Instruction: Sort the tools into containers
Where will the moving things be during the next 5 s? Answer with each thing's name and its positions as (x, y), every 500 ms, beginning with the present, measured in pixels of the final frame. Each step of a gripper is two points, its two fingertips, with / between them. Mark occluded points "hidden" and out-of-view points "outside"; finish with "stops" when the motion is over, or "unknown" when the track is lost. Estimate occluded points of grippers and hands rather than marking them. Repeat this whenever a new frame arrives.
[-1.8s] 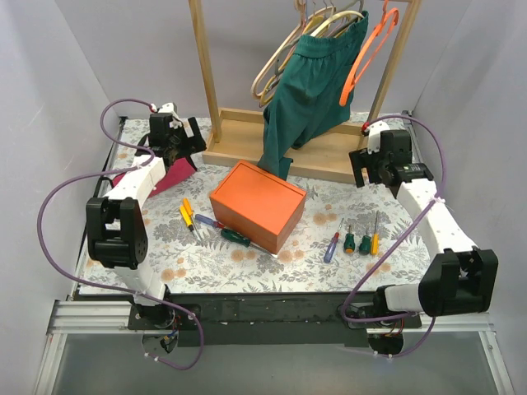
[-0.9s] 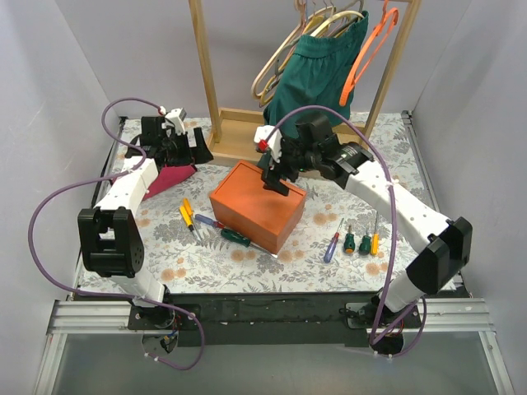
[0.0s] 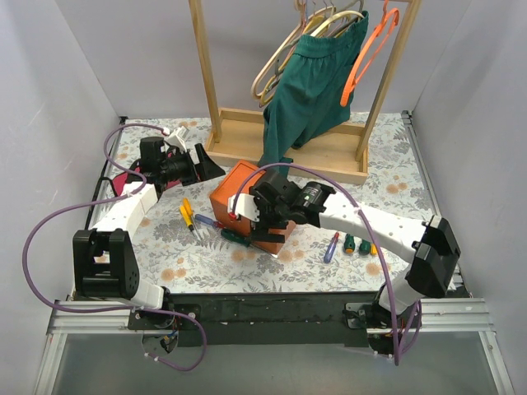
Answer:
orange drawer box: (257, 205) (263, 198) (270, 192) (275, 189) (275, 189) (275, 189) (275, 189) (275, 189) (279, 189) stops
robot's left gripper: (208, 176)/(225, 171) (218, 187)/(232, 183) (223, 189)/(237, 187) (217, 177)/(235, 173) (208, 181)/(223, 176) (216, 185)/(229, 179) (219, 185)/(232, 178) (215, 179)/(229, 172) (226, 189)/(242, 184) (223, 192)/(240, 187) (200, 192)/(219, 188)
robot's right gripper: (266, 234)/(266, 205) (281, 227)/(283, 199) (306, 206)/(313, 179) (296, 189)/(306, 161) (281, 185)/(281, 185) (283, 182)/(283, 182) (284, 180)/(284, 180) (287, 178)/(287, 178) (288, 177)/(288, 177) (293, 173)/(293, 173) (302, 171)/(302, 171)

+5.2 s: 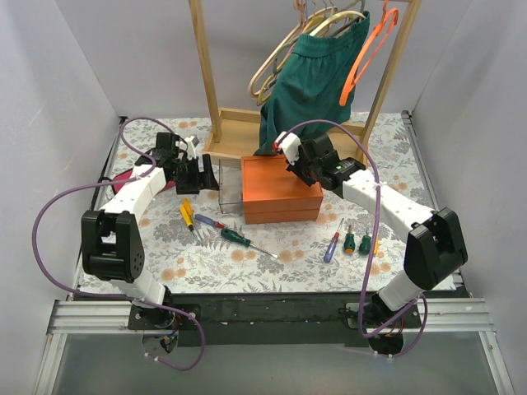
stubby green screwdriver with orange cap: (349, 240) (349, 240) (349, 240) (349, 240) (349, 240) (349, 240) (349, 240) (349, 240) (351, 240) (290, 197) (236, 170)
robot's left gripper: (198, 192)/(218, 188) (189, 170)/(214, 165) (178, 149)/(203, 141) (168, 148)/(194, 138) (167, 149)/(193, 139) (167, 150)/(193, 140) (166, 150)/(193, 141) (166, 148)/(192, 139) (167, 148)/(193, 139) (170, 146)/(196, 137) (160, 135)/(188, 126)
robot's right gripper: (302, 171)/(302, 171) (313, 177)/(325, 164) (351, 228)/(364, 216) (346, 242)/(359, 230) (344, 244)/(357, 233) (346, 222)/(360, 218) (341, 235)/(357, 235) (344, 244)/(359, 244) (345, 246)/(356, 247) (341, 190)/(351, 188) (243, 182)/(248, 174)

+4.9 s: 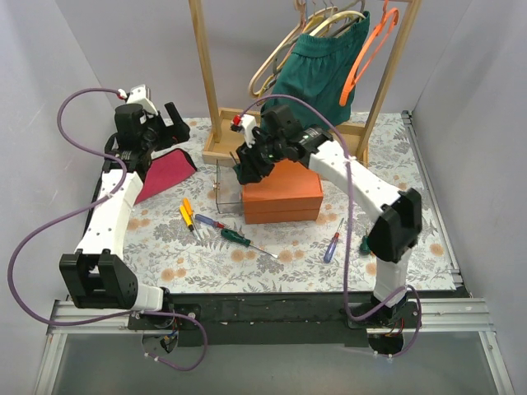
stubby green screwdriver with orange cap: (236, 165) (234, 187) stops
stubby green screwdriver: (366, 242) hidden (366, 242) hidden hidden hidden hidden hidden (351, 239) (335, 213) (291, 185)
robot's left gripper: (160, 135)/(187, 126) (147, 138)/(175, 128) (154, 140)/(180, 130) (162, 146)/(186, 136) (164, 151)/(189, 141) (165, 154)/(190, 145) (164, 152)/(189, 143) (164, 151)/(189, 143) (171, 149)/(193, 139) (172, 145)/(194, 135) (167, 141)/(190, 132)
robot's right gripper: (240, 181)/(245, 174) (226, 194)/(235, 185) (278, 187)/(291, 173) (355, 238)/(361, 217) (369, 249)/(361, 231) (371, 247)/(359, 231) (368, 251)/(360, 239) (362, 247)/(356, 238) (354, 234)/(349, 225) (326, 202)/(326, 190) (265, 187)/(268, 177)

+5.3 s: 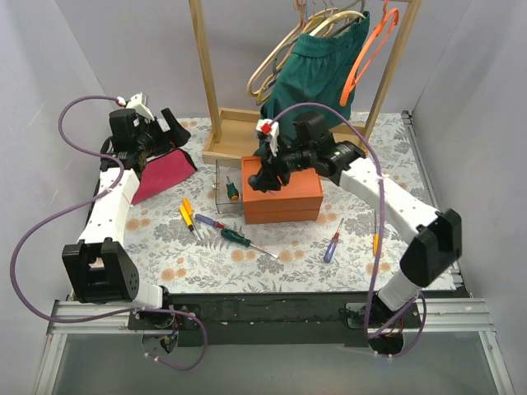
stubby green screwdriver: (259, 183) (232, 169) (231, 179) (226, 180) (227, 180) (231, 179) hidden hidden hidden hidden hidden
robot's left gripper: (165, 142)/(189, 133) (163, 148)/(187, 139) (169, 163)/(192, 154) (188, 169)/(190, 168) (201, 174)/(202, 173) (235, 178)/(236, 178) (231, 184)/(242, 180) (225, 193)/(238, 185) (229, 198)/(241, 189) (232, 205)/(244, 196) (225, 203)/(238, 195)
robot's right gripper: (252, 185)/(255, 177) (223, 170)/(228, 166) (224, 174)/(232, 168) (263, 170)/(263, 170) (293, 175)/(293, 175) (297, 173)/(297, 173) (298, 173)/(298, 173) (300, 172)/(300, 172) (303, 172)/(303, 172) (304, 171)/(304, 171) (309, 171)/(309, 171)

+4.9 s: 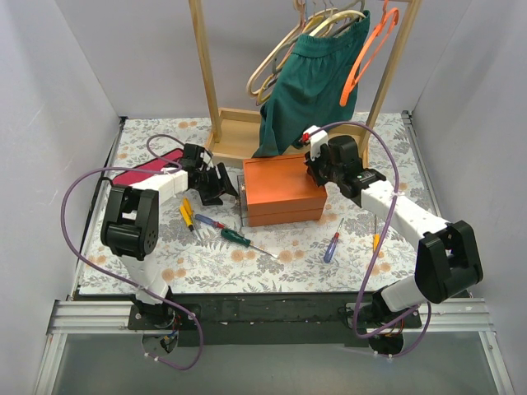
second clear drawer: (244, 201) (236, 201) (233, 202) (233, 202) (235, 202) stops
orange-handled screwdriver: (193, 216) (191, 216) (190, 216) (190, 214) (191, 197) (213, 181) (231, 195) (234, 202) stops
yellow-handled screwdriver: (189, 222) (189, 222) (189, 222) (186, 222) (164, 219) (149, 211) (144, 204) (142, 202) (142, 202) (143, 201) (147, 199)
robot's left gripper: (222, 202)/(236, 195) (197, 202)/(215, 195) (167, 194)/(186, 186) (177, 202)/(189, 197) (184, 198)/(187, 197) (207, 163)/(210, 161) (229, 172)/(234, 169) (203, 167)/(219, 162) (135, 176)/(151, 179) (142, 194)/(151, 200) (143, 202)/(149, 206)
robot's right gripper: (309, 170)/(309, 170) (314, 170)/(314, 170) (318, 170)/(318, 170) (320, 175)/(320, 175) (323, 176)/(323, 176) stops

